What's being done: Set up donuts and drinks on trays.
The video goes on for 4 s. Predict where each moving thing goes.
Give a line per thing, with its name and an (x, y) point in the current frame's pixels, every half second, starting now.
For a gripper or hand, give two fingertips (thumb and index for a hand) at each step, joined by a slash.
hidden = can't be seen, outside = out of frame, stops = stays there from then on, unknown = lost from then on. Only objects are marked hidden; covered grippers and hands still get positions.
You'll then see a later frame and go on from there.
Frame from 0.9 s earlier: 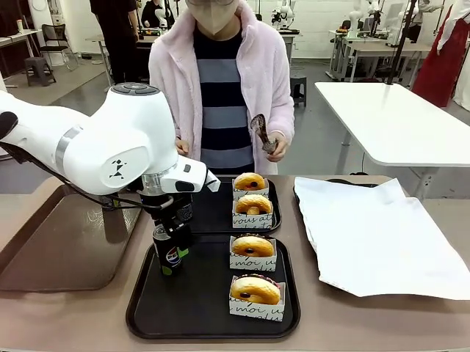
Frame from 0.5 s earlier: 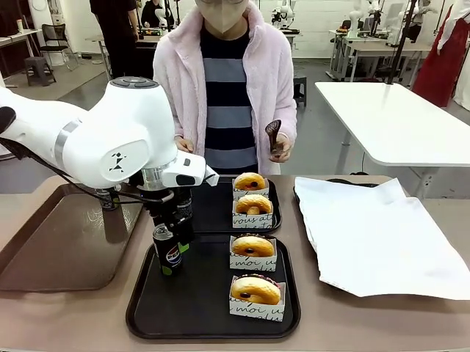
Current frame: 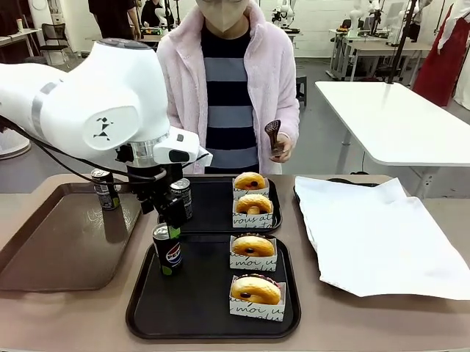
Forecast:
hand on the left: (192, 154)/(188, 158) (189, 155)/(184, 160) (187, 154)/(183, 158) (182, 160)/(178, 164) outside outside outside outside outside
robot's left gripper: (174, 235)/(151, 213) (164, 229)/(139, 209) (70, 192)/(34, 181) (18, 186)/outside (19, 186)/outside outside outside outside outside

